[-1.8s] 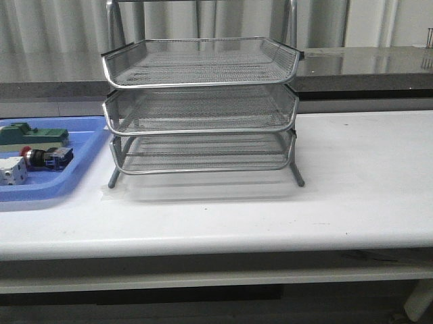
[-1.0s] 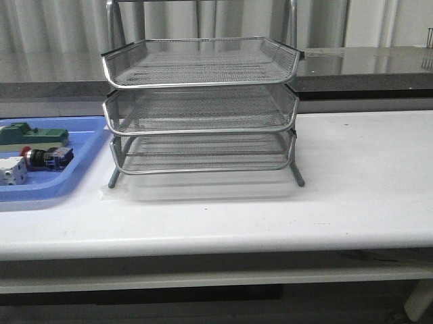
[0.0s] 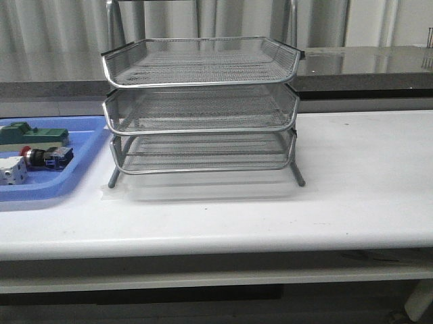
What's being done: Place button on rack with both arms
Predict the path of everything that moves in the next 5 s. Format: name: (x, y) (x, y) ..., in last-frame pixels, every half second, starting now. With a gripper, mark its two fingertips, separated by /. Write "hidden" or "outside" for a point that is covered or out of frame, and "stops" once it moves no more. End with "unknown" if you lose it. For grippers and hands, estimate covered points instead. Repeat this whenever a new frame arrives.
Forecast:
robot's right gripper: outside (422, 98)/(422, 98) (398, 114)/(406, 121) (370, 82)/(397, 112) (328, 86)/(347, 116) (276, 116)/(293, 144) (265, 122)/(280, 147) (260, 118)/(275, 141) (263, 120)/(279, 144) (263, 117)/(279, 140) (263, 121)/(273, 136)

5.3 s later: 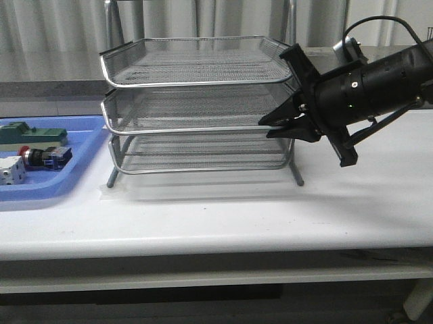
silver mesh tray: (200, 109) (200, 111) (199, 116) (198, 126) stops
robot's right gripper: (262, 124)/(267, 134) (262, 127)/(267, 136) (264, 146)/(269, 156) (273, 165)/(279, 175) (272, 168)/(284, 187) (273, 159)/(292, 187) (284, 134)/(306, 161) (325, 146)/(355, 163) outside outside outside

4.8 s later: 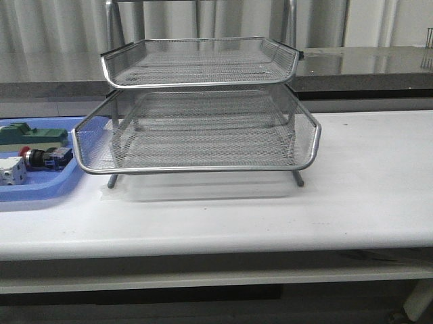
robot's left gripper: outside outside outside outside outside outside outside outside outside outside/(10, 99) (36, 105)/(46, 129)

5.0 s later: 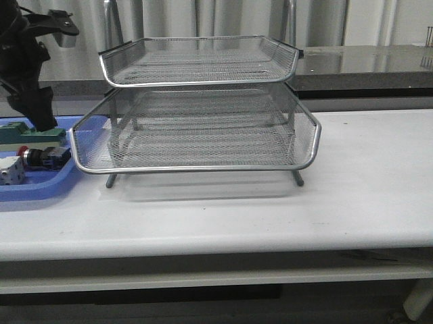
red push button switch: (47, 158) (47, 158) (47, 158) (47, 158) (47, 158) (47, 158) (46, 158) (40, 151) (27, 134) (7, 91) (9, 20)
robot's left gripper: (36, 105)/(46, 129) (42, 126)/(50, 151) (43, 123)/(52, 147) (43, 121)/(53, 146) (47, 139)/(55, 164) (50, 144)/(59, 169) (53, 149)/(61, 174) (55, 158)/(59, 170) (39, 142)/(43, 154) (2, 91)/(7, 103) (16, 20)/(22, 30)

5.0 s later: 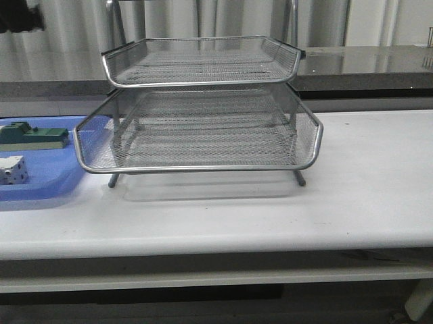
red push button switch: (9, 20) (124, 32) (168, 82) (178, 107) (187, 132) stops
robot's left gripper: (16, 20)/(22, 30) (140, 35)/(143, 45) (188, 80)/(191, 94) (203, 124)/(207, 138) (203, 119)/(209, 143) (198, 98)/(206, 122) (135, 19)/(153, 35) outside outside outside outside

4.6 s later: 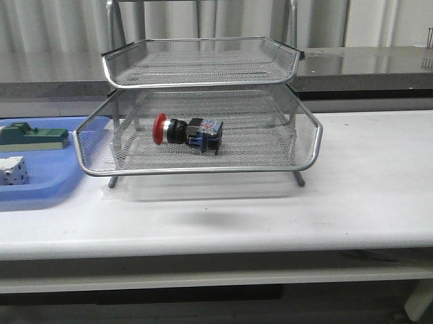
silver mesh tray: (198, 130) (198, 130) (198, 130) (198, 130) (198, 130) (198, 130) (198, 130) (198, 130) (198, 129) (200, 119) (201, 111)
red push button switch: (187, 132) (187, 132) (187, 132) (187, 132) (187, 132) (187, 132) (187, 132) (187, 132) (188, 130) (191, 119) (194, 108)
robot's right gripper: outside outside outside outside outside (412, 102)/(412, 102) (297, 177)/(297, 177) (252, 219)/(252, 219) (229, 207)/(229, 207) (216, 181)/(216, 181) (226, 155)/(226, 155)

